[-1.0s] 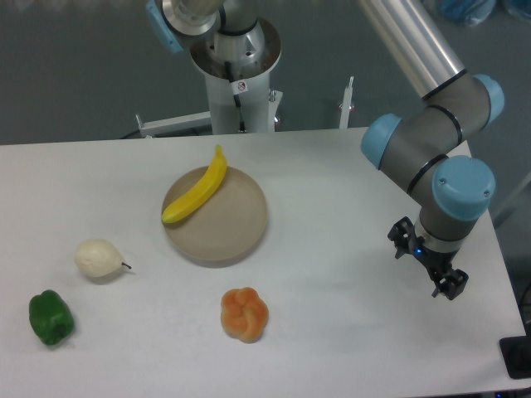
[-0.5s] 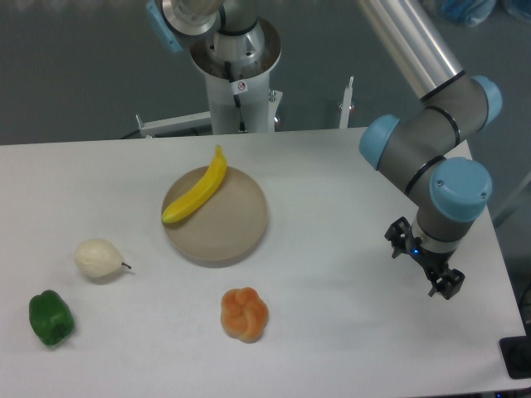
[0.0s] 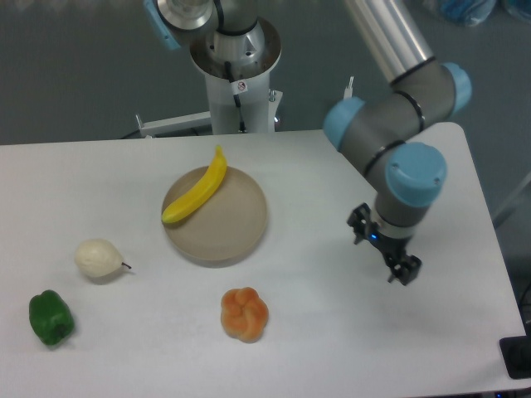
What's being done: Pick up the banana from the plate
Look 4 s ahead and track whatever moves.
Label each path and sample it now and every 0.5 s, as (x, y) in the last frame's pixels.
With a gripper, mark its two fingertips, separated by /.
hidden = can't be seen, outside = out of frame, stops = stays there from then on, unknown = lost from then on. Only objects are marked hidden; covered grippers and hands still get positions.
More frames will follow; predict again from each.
yellow banana: (197, 190) (197, 190) (197, 190) (197, 190) (199, 191) (207, 196) (249, 201) (325, 230) (365, 262)
gripper: (395, 277)/(363, 243) (291, 251)/(264, 217) (214, 229)/(194, 195) (193, 225)/(176, 190) (189, 220)/(178, 196) (188, 218)/(182, 205) (233, 225)/(225, 213) (324, 263)/(312, 253) (357, 296)/(346, 287)

